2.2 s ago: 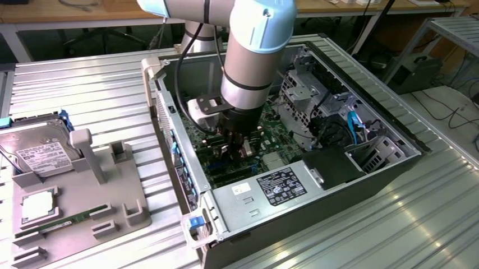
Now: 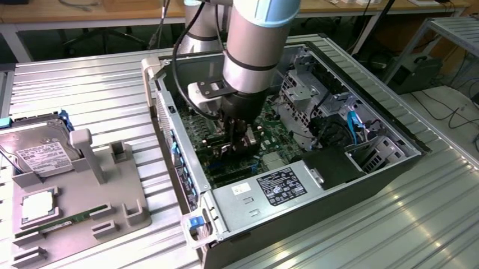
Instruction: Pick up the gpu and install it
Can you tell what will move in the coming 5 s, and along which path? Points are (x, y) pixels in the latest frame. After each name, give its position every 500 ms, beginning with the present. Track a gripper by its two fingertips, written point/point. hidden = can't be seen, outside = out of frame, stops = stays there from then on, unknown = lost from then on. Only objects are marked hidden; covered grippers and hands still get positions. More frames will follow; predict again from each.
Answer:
gripper: (229, 140)/(234, 150) (230, 134)/(236, 144) (232, 130)/(237, 140) (233, 133)/(235, 137) (233, 135)/(233, 135) (230, 137)/(230, 137) (226, 139)/(226, 139) (224, 139)/(224, 139) (220, 140)/(220, 140) (215, 141)/(215, 141) (213, 141)/(213, 141)

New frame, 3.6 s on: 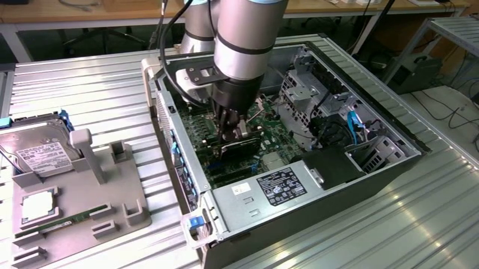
gripper: (224, 139)/(224, 139) (219, 140)/(219, 141) (215, 141)/(215, 141) (213, 141)/(213, 141) (214, 140)/(215, 141) (221, 138)/(221, 139) (221, 138)/(222, 139) (221, 138)/(222, 139) (221, 138)/(221, 138) (216, 140)/(216, 140) (205, 142)/(205, 142)

